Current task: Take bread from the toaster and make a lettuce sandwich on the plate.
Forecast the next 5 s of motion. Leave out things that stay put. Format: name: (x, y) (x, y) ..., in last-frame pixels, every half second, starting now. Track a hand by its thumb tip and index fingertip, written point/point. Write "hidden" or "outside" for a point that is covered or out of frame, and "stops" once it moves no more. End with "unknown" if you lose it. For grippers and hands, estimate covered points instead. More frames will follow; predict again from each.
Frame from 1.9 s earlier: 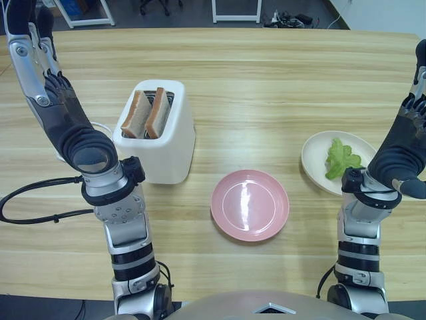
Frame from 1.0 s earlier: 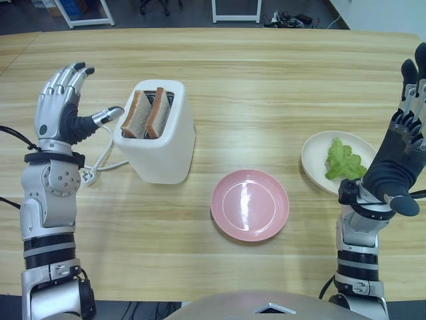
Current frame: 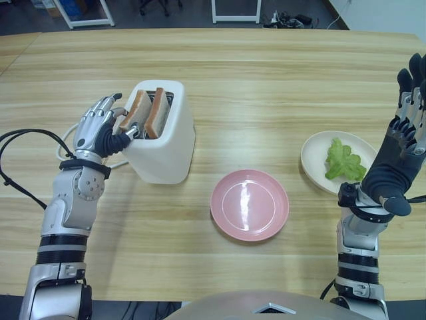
white bread slice: (138, 119) (130, 103) (122, 83) (168, 104) (248, 155) (251, 190) (250, 199) stops
green lettuce leaf: (344, 161) (344, 161) (344, 161) (344, 161) (344, 161) (344, 161) (344, 161) (344, 161) (342, 160) (341, 158) (336, 155)
left robot hand: (138, 126)/(126, 111) (123, 106)/(113, 96) (110, 84)/(100, 73) (155, 105)/(150, 92) (238, 156)/(242, 144) (248, 209)/(258, 176) (211, 203)/(195, 115) (161, 181)/(112, 31) (167, 186)/(127, 44) (174, 191)/(143, 57) (175, 188)/(144, 58)
right robot hand: (403, 209)/(425, 82) (402, 209)/(425, 82) (402, 209)/(425, 83) (405, 206)/(425, 77) (411, 201)/(425, 67) (418, 204)/(425, 72) (390, 193)/(398, 103) (351, 177)/(363, 139) (352, 178)/(356, 150) (353, 179)/(350, 161) (352, 166)/(352, 151)

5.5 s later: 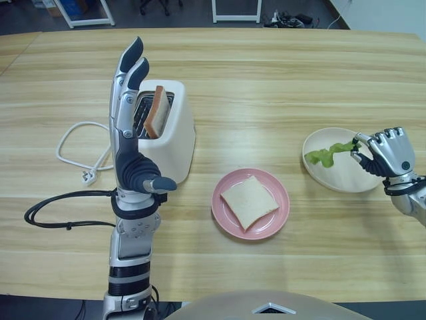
white bread slice: (158, 117) (158, 117) (158, 117) (158, 117) (158, 117) (158, 117) (158, 117) (159, 113) (160, 108) (188, 99) (218, 116)
green lettuce leaf: (331, 153) (300, 155) (269, 164) (250, 184) (252, 199) stops
white toaster: (156, 132) (156, 132) (156, 132) (156, 132) (156, 132) (156, 132) (156, 132) (158, 130) (160, 129) (165, 130) (167, 130)
left robot hand: (176, 185)/(146, 59) (179, 180)/(151, 57) (182, 177)/(157, 56) (186, 177)/(160, 57) (184, 179)/(158, 58) (176, 175)/(143, 51) (150, 117)/(111, 67) (158, 119)/(134, 92) (162, 119)/(149, 107) (182, 112)/(169, 102) (208, 132)/(199, 120)
right robot hand: (351, 153)/(354, 141) (324, 153)/(320, 135) (293, 161)/(283, 141) (272, 179)/(261, 163) (280, 196)/(270, 183) (285, 199)/(277, 153) (369, 169)/(414, 79) (363, 177)/(412, 86) (356, 184)/(406, 95) (353, 183)/(399, 95) (339, 186)/(371, 104)

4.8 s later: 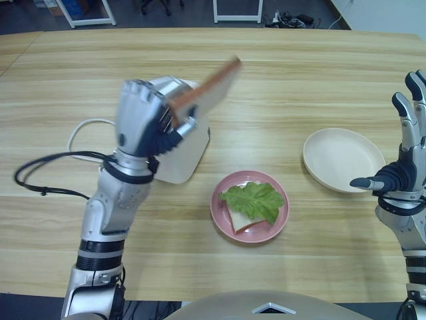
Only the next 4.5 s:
white bread slice: (248, 207) (248, 207) (248, 207) (248, 207) (247, 209) (246, 213) (247, 212) (247, 208) (248, 188) (248, 177)
white bread slice: (204, 93) (238, 149) (256, 185) (254, 193) (253, 201) (247, 210) (248, 208) (248, 202) (249, 183) (250, 172)
green lettuce leaf: (254, 201) (254, 201) (254, 202) (254, 204) (253, 208) (253, 213) (254, 212) (255, 208) (255, 190) (256, 179)
pink plate: (249, 207) (249, 207) (249, 207) (249, 207) (248, 208) (246, 211) (246, 211) (247, 207) (248, 188) (250, 177)
left robot hand: (194, 109)/(181, 99) (228, 166)/(227, 151) (247, 203)/(252, 185) (245, 210)/(251, 194) (240, 215)/(250, 186) (228, 216)/(240, 153) (220, 243)/(228, 211) (204, 258)/(212, 237) (160, 229)/(174, 131) (134, 212)/(152, 68)
right robot hand: (351, 183)/(395, 95) (321, 191)/(334, 118) (300, 202)/(287, 144) (292, 220)/(267, 175) (289, 237)/(257, 200) (289, 241)/(254, 209) (295, 251)/(276, 235) (313, 251)/(304, 234) (379, 212)/(358, 128) (419, 189)/(390, 65)

